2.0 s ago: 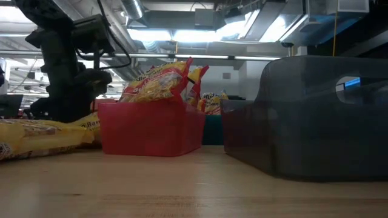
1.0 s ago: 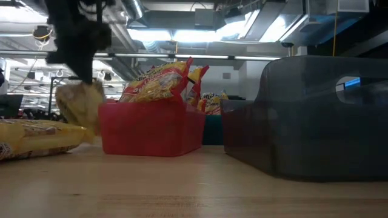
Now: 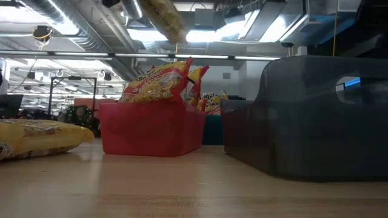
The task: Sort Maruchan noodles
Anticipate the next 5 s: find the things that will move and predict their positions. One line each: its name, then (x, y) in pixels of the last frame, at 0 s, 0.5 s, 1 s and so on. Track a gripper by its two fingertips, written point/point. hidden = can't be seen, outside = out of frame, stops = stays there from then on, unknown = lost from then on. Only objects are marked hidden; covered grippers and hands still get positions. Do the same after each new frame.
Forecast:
yellow Maruchan noodle packet: (161, 11) (209, 18) (256, 26) (271, 56) (275, 77) (273, 109) (272, 116) stops
robot's left gripper: outside outside outside (266, 11)/(266, 11) (266, 45)/(266, 45) (249, 65)/(251, 63) (244, 66)/(250, 60) (168, 29)/(170, 25) (90, 42)/(91, 41) (96, 63)/(97, 60) (96, 62)/(97, 60)
robot's right gripper: (366, 77)/(365, 77) (338, 83)/(338, 84) (325, 73)/(325, 73) (318, 51)/(318, 52) (319, 52)/(319, 52) (323, 54)/(323, 55) (324, 52)/(325, 53) (308, 23)/(308, 24) (276, 30)/(276, 31) (268, 70)/(268, 71) (268, 83)/(269, 94)

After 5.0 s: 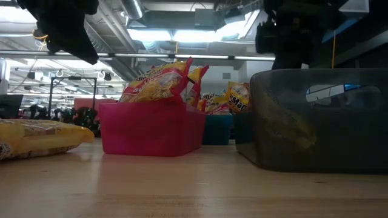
yellow Maruchan noodle packet: (272, 116) (269, 115) (267, 114) (256, 115) (254, 117) (254, 116) (253, 114) (251, 92) (257, 83) (269, 87) (279, 81)
gray translucent plastic bin: (319, 122) (302, 121) (284, 121) (264, 120) (263, 120) (263, 120) (263, 120) (265, 121) (268, 122) (272, 122) (274, 122)
robot's right gripper: (268, 83)/(269, 94) (261, 96)/(261, 106) (252, 87)/(252, 88) (253, 84)/(252, 89) (251, 93)/(251, 102) (244, 91)/(243, 93) (245, 86)/(245, 86) (254, 56)/(254, 56) (265, 49)/(265, 49) (273, 55)/(273, 55) (267, 39)/(267, 39)

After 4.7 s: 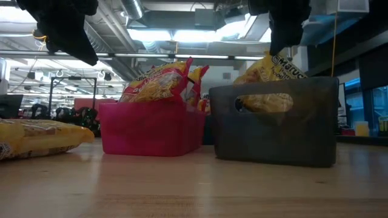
yellow Maruchan noodle packet: (274, 88) (283, 76) (291, 63) (301, 65) (308, 84) (296, 94) (284, 104) stops
robot's left gripper: (96, 64)/(97, 61) (96, 64)/(97, 61) (96, 64)/(97, 61) (97, 63)/(97, 61) (96, 63)/(97, 61) (96, 63)/(97, 61) (96, 63)/(97, 61) (96, 63)/(97, 61) (84, 67)/(85, 63) (17, 105)/(18, 102) (11, 129)/(14, 127)
robot's right gripper: (272, 56)/(272, 56) (270, 30)/(270, 30) (285, 29)/(285, 29) (293, 32)/(293, 32) (288, 52)/(288, 52) (285, 54)/(285, 54) (285, 52)/(285, 55) (243, 12)/(245, 23) (384, 12)/(361, 28) outside/(365, 15) outside/(373, 5)

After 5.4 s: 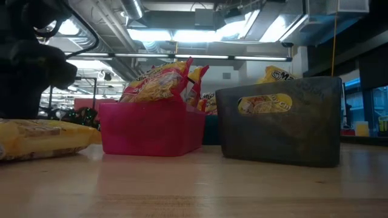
yellow Maruchan noodle packet: (37, 140) (33, 137) (1, 139) stops
yellow Maruchan noodle packet: hidden (38, 118) (61, 136) (61, 136) (61, 136) (61, 136) (61, 136) (63, 133) (73, 122) (116, 79) (158, 36)
robot's left gripper: (26, 131)/(29, 128) (42, 97)/(42, 97) (102, 4)/(102, 4) (87, 32)/(87, 32) (42, 101)/(43, 100) (38, 121)/(45, 120) (37, 129)/(46, 128) (38, 131)/(42, 131) (61, 112)/(61, 112) (91, 50)/(91, 50) (129, 8)/(129, 8)
robot's right gripper: outside/(380, 3) outside/(377, 8) outside/(377, 28) (366, 17)/(359, 26) (366, 14)/(359, 24) (368, 12)/(361, 23) (384, 11)/(375, 23) (385, 11)/(375, 23) (385, 11)/(375, 23) (378, 20)/(371, 29) (346, 26)/(345, 30)

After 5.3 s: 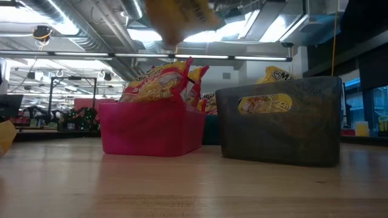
yellow Maruchan noodle packet: (183, 10) (208, 3) (212, 2) (212, 1) (213, 0) (208, 0) (204, 0) (202, 0) (199, 0) (201, 2) (202, 5)
robot's right gripper: (344, 27)/(344, 30) (313, 16)/(315, 20) outside outside outside outside outside/(234, 12) outside/(232, 13) outside/(225, 3) (231, 4)/(233, 9) (233, 6)/(233, 6)

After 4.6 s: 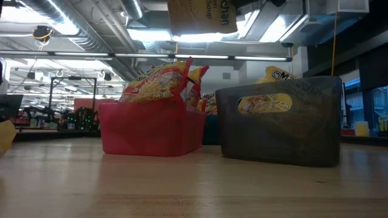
yellow Maruchan noodle packet: (202, 2) (203, 5) (203, 8) (205, 10) (207, 7) (199, 0) (206, 0) (213, 0) (240, 13) (274, 29) (301, 41)
robot's left gripper: outside outside outside outside outside outside outside outside outside outside (146, 19)/(147, 16)
robot's right gripper: (232, 5)/(233, 8) (233, 6)/(234, 6) outside outside/(244, 11) outside/(225, 10) outside/(221, 11) (230, 10)/(231, 12) (239, 3)/(239, 5) (259, 16)/(259, 19) (309, 27)/(309, 30) (340, 37)/(340, 39)

